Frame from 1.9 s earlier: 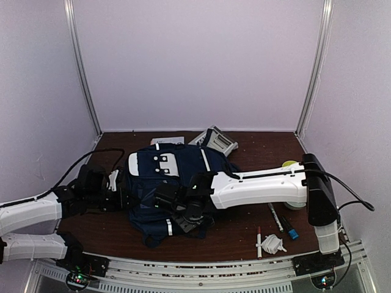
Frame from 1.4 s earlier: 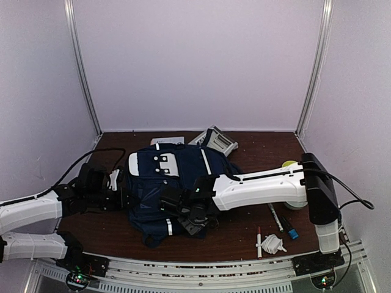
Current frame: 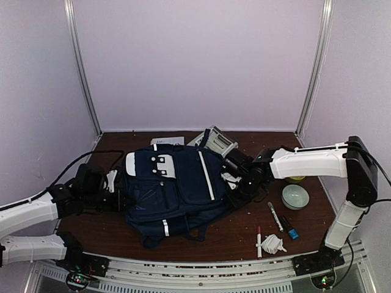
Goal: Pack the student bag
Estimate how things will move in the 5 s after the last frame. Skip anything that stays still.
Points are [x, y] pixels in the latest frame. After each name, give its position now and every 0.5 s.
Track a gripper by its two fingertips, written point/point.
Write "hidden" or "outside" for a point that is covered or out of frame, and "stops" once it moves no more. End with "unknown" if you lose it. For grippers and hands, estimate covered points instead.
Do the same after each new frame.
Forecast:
navy blue backpack: [176, 190] [173, 192] [170, 192] [170, 192] [171, 193] [172, 196] [173, 201] [170, 203] [165, 206] [148, 214] [149, 213]
left gripper: [136, 200]/[136, 203] [161, 188]/[156, 197] [189, 191]/[182, 200] [207, 208]/[202, 213] [202, 211]/[197, 215] [187, 216]/[184, 220] [170, 226]/[165, 231] [152, 218]/[146, 226] [138, 188]/[137, 196] [133, 161]/[129, 172] [163, 218]/[153, 228]
right gripper: [227, 197]/[234, 207] [226, 197]/[231, 206] [225, 198]/[229, 205] [227, 196]/[230, 202] [229, 192]/[232, 197] [226, 183]/[229, 187] [220, 178]/[223, 182] [218, 189]/[222, 194] [213, 203]/[216, 208] [189, 232]/[193, 236] [195, 227]/[198, 231]

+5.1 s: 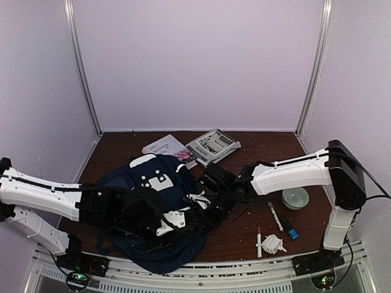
navy blue backpack: [150, 213] [150, 213] [152, 212] [154, 211] [155, 212] [155, 212] [150, 211] [144, 209] [138, 208] stops
left gripper: [172, 239]/[162, 247] [176, 245]/[170, 250] [169, 238]/[164, 242] [162, 231]/[158, 234] [152, 222]/[146, 232] [129, 213]/[125, 222] [132, 218]/[127, 226] [145, 227]/[137, 235] [158, 236]/[147, 244] [167, 245]/[159, 251] [173, 239]/[166, 245]
right gripper: [197, 226]/[200, 231] [197, 226]/[200, 231] [196, 207]/[199, 211] [196, 186]/[198, 190] [201, 194]/[204, 197] [201, 199]/[204, 203] [195, 204]/[198, 207] [187, 208]/[190, 212] [180, 212]/[183, 216] [181, 212]/[184, 216] [184, 206]/[187, 209]

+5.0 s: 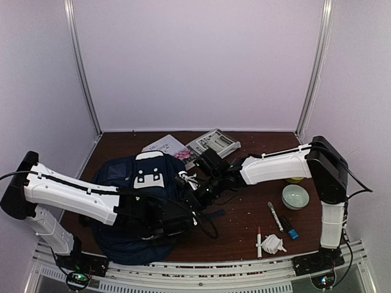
navy blue backpack: [138, 207] [139, 206] [141, 206] [144, 205] [145, 205] [145, 205] [139, 204] [138, 203] [138, 203] [139, 203] [152, 196]
left gripper: [173, 238]/[166, 244] [175, 241]/[170, 245] [169, 231]/[165, 234] [165, 229]/[162, 232] [161, 227]/[158, 230] [156, 224]/[153, 227] [142, 207]/[140, 210] [138, 203]/[136, 207] [139, 204]/[137, 207] [140, 204]/[137, 207] [148, 201]/[143, 208]
right gripper: [185, 205]/[188, 209] [186, 202]/[189, 206] [182, 186]/[185, 190] [183, 180]/[186, 184] [189, 177]/[192, 181] [205, 177]/[210, 180] [192, 183]/[198, 187] [184, 194]/[189, 199] [181, 194]/[184, 200] [183, 193]/[186, 198] [188, 170]/[190, 174]

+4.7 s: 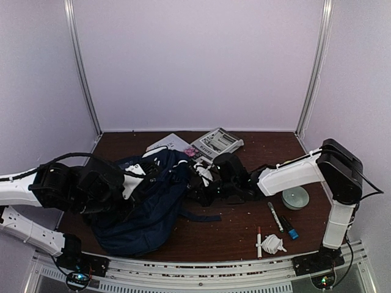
navy blue backpack: [139, 203] [159, 193] [187, 176] [188, 181] [188, 186] [186, 184] [176, 173] [174, 168] [199, 157] [201, 164] [201, 164]
left gripper: [140, 204]/[137, 207] [153, 199]/[147, 209] [198, 204]/[190, 178] [176, 181]/[171, 169] [157, 157]/[153, 159] [151, 138]/[148, 141] [130, 134]/[129, 138] [120, 145]/[119, 149] [130, 158]/[132, 167] [148, 118]/[156, 144] [184, 115]/[190, 131]
right gripper: [185, 193]/[187, 197] [190, 158]/[192, 161] [194, 129]/[195, 133] [196, 139]/[197, 143] [199, 149]/[201, 153] [212, 152]/[213, 156] [230, 154]/[232, 157] [240, 149]/[242, 152] [248, 108]/[248, 112] [227, 105]/[228, 109] [226, 107]/[227, 111]

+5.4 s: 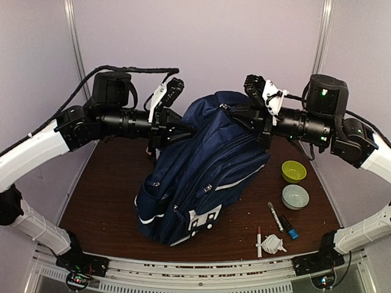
navy blue backpack: [202, 167] [189, 174] [186, 177] [183, 179] [184, 179] [184, 180] [178, 183] [167, 185] [158, 187] [149, 185] [135, 186]
left gripper: [194, 128]/[195, 131] [166, 141]/[166, 145] [140, 125]/[145, 148] [146, 109]/[155, 137] [170, 108]/[177, 133] [174, 118]/[178, 138] [158, 129]/[159, 136] [131, 135]/[131, 138] [112, 133]/[112, 137] [95, 130]/[95, 133] [82, 132]/[82, 136]
right gripper: [227, 109]/[228, 113] [255, 114]/[255, 117] [236, 113]/[237, 116] [220, 111]/[221, 114] [214, 110]/[214, 113] [216, 114]/[216, 117] [221, 123]/[221, 126] [222, 146]/[222, 149] [220, 158]/[221, 162] [227, 137]/[234, 149] [216, 141]/[227, 156]

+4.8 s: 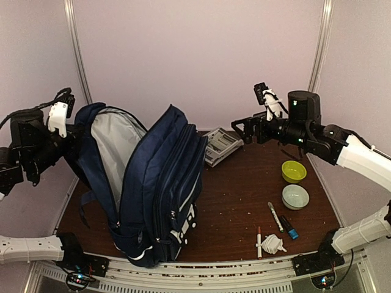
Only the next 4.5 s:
navy blue backpack: [139, 183] [128, 190] [120, 198] [138, 209] [154, 211] [153, 211] [153, 211] [152, 212] [148, 213] [148, 213]
pink and white floral book: hidden hidden [174, 152] [173, 154] [174, 153] [172, 152] [171, 150] [194, 138] [230, 164] [236, 173]
left gripper: [84, 128]/[84, 132] [78, 138]/[78, 142] [74, 149]/[74, 153] [84, 172]/[84, 177] [94, 182]/[96, 194] [93, 183]/[96, 195] [94, 182]/[96, 195] [97, 177]/[97, 191] [94, 162]/[95, 178] [121, 152]/[124, 161]
right gripper: [232, 124]/[244, 140] [192, 168]/[201, 179] [151, 201]/[159, 208] [139, 156]/[146, 163] [199, 140]/[204, 147] [192, 147]/[197, 155] [193, 143]/[196, 149] [215, 129]/[217, 133] [253, 152]/[254, 156] [232, 187]/[240, 193]

